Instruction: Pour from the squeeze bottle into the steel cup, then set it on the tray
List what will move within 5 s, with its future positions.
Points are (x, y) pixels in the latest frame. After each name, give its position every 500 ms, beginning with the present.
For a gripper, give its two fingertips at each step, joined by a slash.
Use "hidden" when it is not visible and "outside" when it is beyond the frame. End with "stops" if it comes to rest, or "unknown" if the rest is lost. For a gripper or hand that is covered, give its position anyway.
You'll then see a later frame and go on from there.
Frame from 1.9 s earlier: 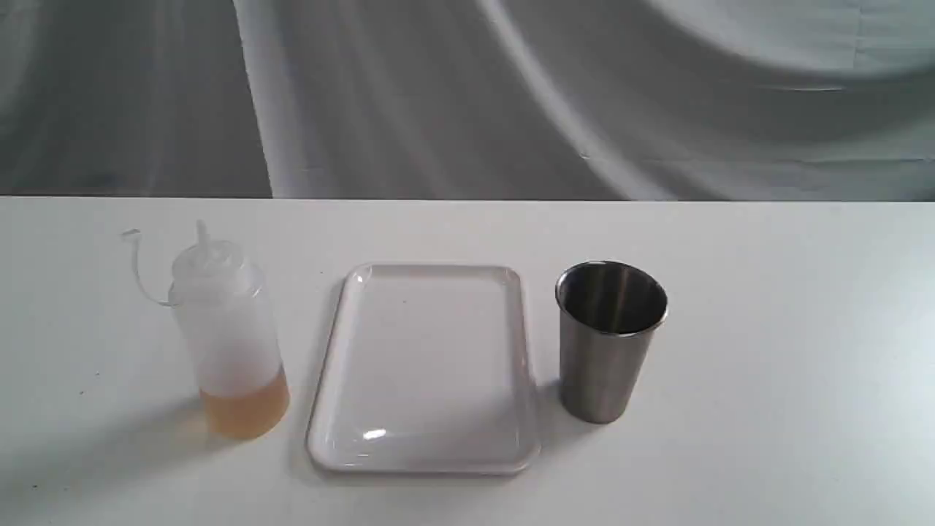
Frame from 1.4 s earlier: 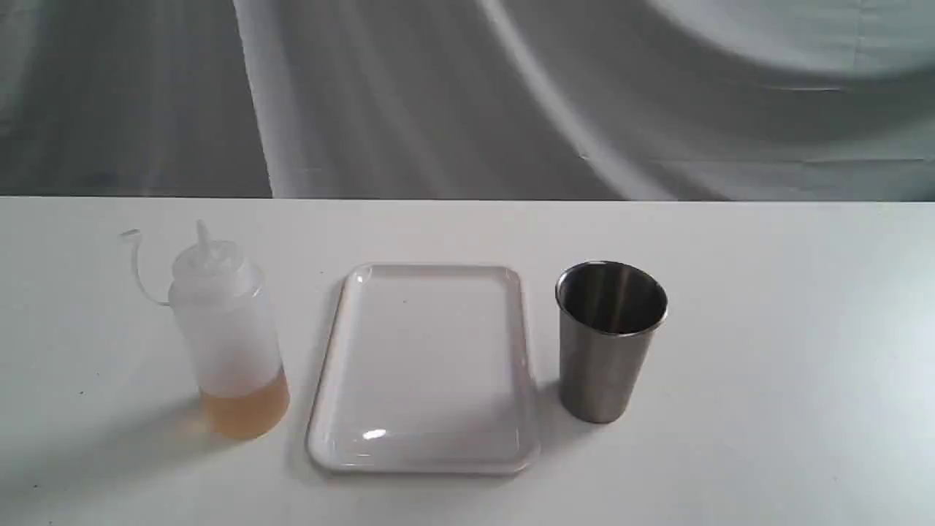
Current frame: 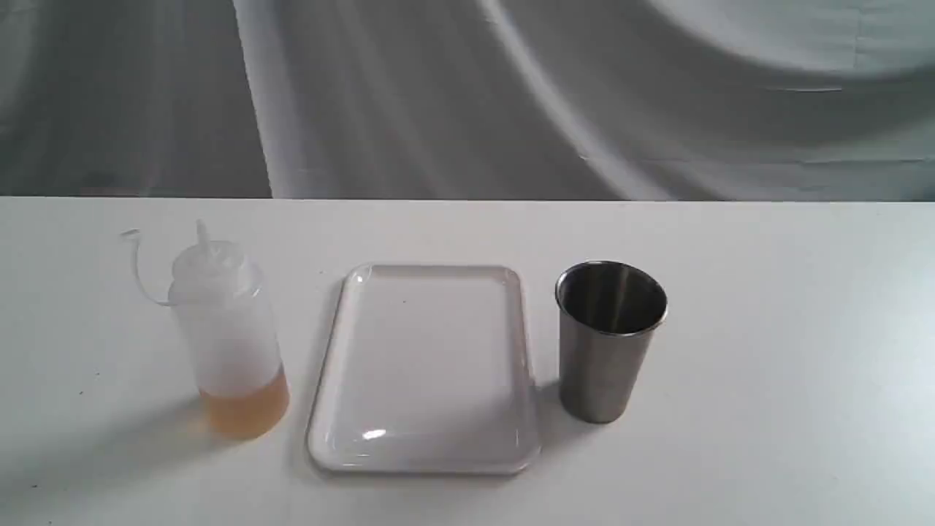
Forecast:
robot's right gripper: outside outside outside outside outside outside (215, 196)/(398, 94) (202, 330)/(355, 241) (191, 386)/(328, 288) (188, 363)/(313, 278) (180, 353)/(294, 272)

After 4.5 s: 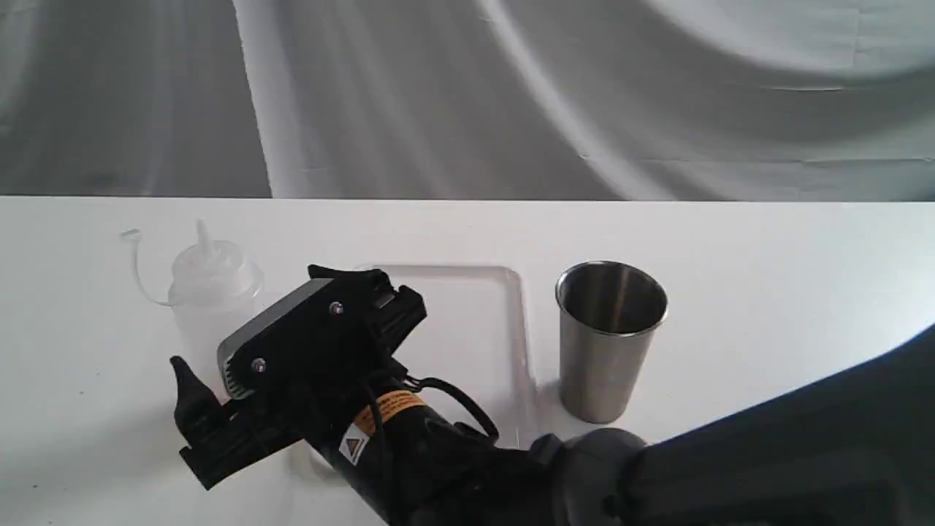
translucent squeeze bottle with amber liquid: (229, 338) (229, 338) (229, 338) (229, 338) (229, 338) (231, 338) (226, 338) (212, 306) (196, 267) (180, 228) (190, 107)
robot's right gripper: (188, 363)/(313, 278) (180, 353)/(294, 272) (175, 375)/(281, 296) (183, 373)/(289, 306) (174, 371)/(280, 309) (186, 371)/(290, 312) (163, 365)/(268, 302) (160, 368)/(263, 305) (180, 359)/(247, 315) (134, 263)/(211, 215) (125, 142)/(220, 85)

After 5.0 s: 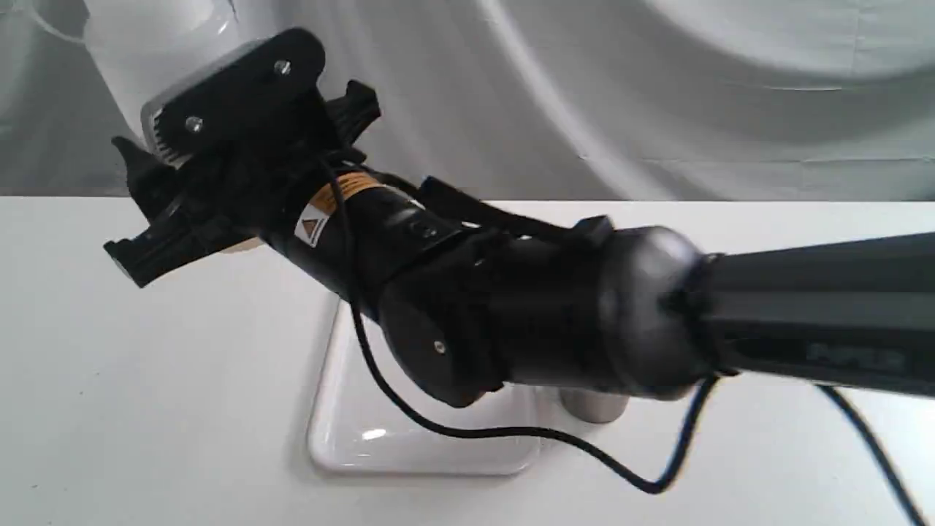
translucent squeeze bottle with amber liquid: (190, 107) (299, 32) (533, 0) (594, 18) (701, 7) (621, 37) (716, 139) (766, 210) (760, 251) (773, 256) (791, 239)
robot's right gripper: (125, 142)/(220, 85) (212, 61)/outside outside (479, 39)/outside outside (490, 5)/outside (628, 206)/(715, 122) (731, 266)/(814, 193) (761, 305)/(829, 230) (767, 321)/(819, 241) (819, 297)/(864, 213)

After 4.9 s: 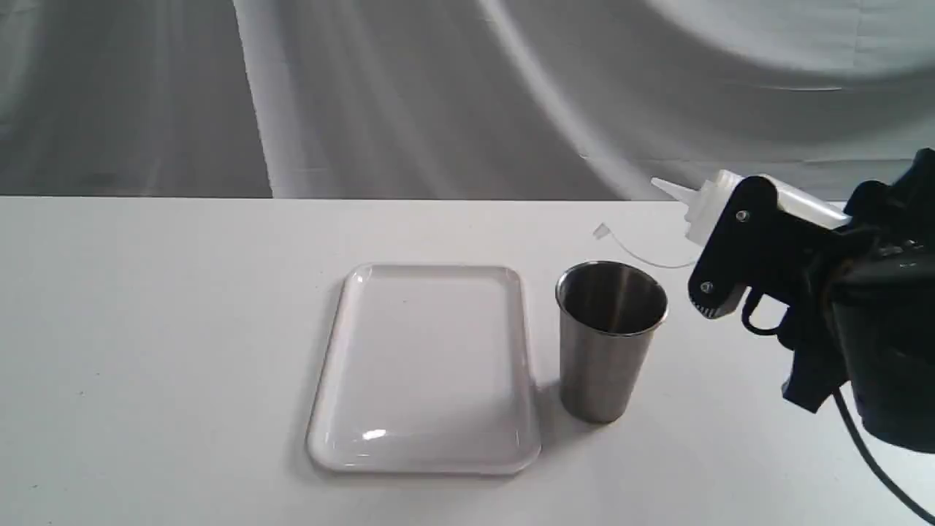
translucent squeeze bottle with amber liquid: (790, 243) (793, 224) (796, 205) (798, 209) (799, 213) (801, 218) (801, 222) (801, 224) (801, 224) (801, 224) (793, 218)
robot's right gripper: (820, 306)/(869, 224) (817, 264)/(850, 175) (839, 247)/(863, 156) (845, 246)/(859, 154) (855, 245)/(851, 154) (867, 242)/(856, 151) (870, 242)/(853, 152) (873, 241)/(850, 152) (874, 241)/(849, 152) (873, 241)/(849, 152) (849, 245)/(855, 153)

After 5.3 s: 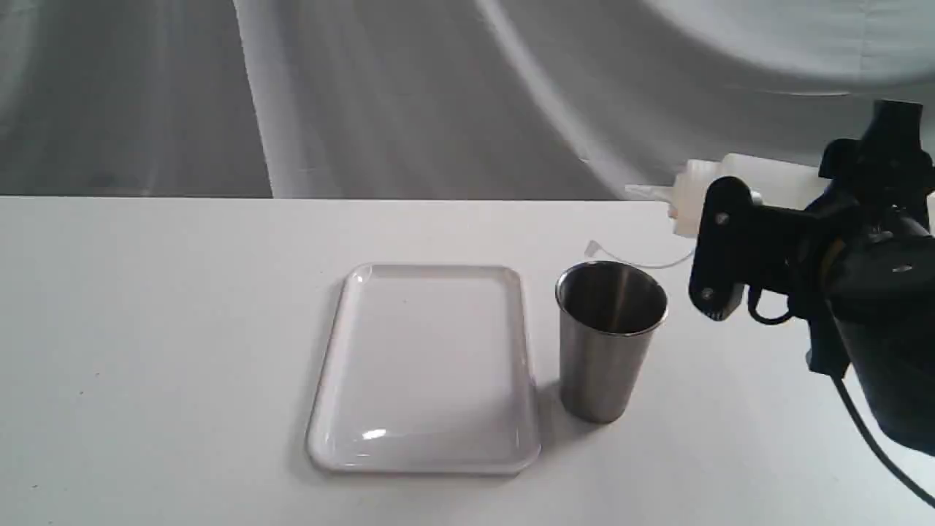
translucent squeeze bottle with amber liquid: (789, 215) (816, 195) (789, 151) (737, 98) (628, 68) (521, 80) (435, 90) (426, 119) (417, 149) (408, 188) (398, 228)
robot's right gripper: (820, 256)/(849, 167) (785, 239)/(880, 192) (764, 188)/(874, 178) (662, 111)/(771, 92) (527, 50)/(636, 15) (416, 138)/(508, 68) (305, 1)/outside (290, 25)/outside (326, 151)/(417, 110) (324, 224)/(412, 186) (374, 259)/(456, 232)

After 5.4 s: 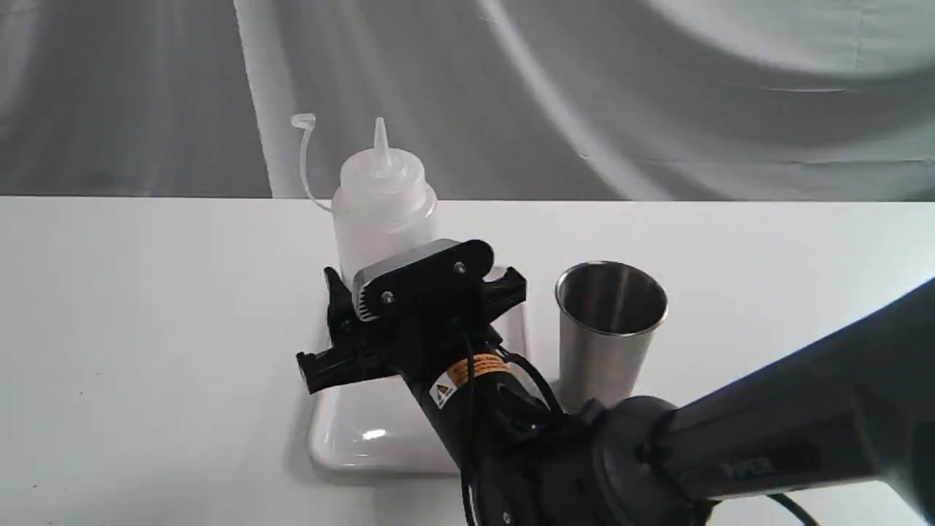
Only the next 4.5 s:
translucent squeeze bottle with amber liquid: (390, 263) (387, 283) (384, 302) (384, 315) (385, 318) (389, 319) (387, 320) (383, 324) (377, 329) (377, 329)
robot's right gripper: (335, 275)/(413, 246) (337, 299)/(410, 273) (341, 304)/(412, 285) (344, 314)/(414, 296) (343, 315)/(413, 299) (346, 316)/(416, 301) (346, 319)/(415, 303) (336, 322)/(422, 303) (336, 319)/(423, 301) (325, 325)/(432, 301)

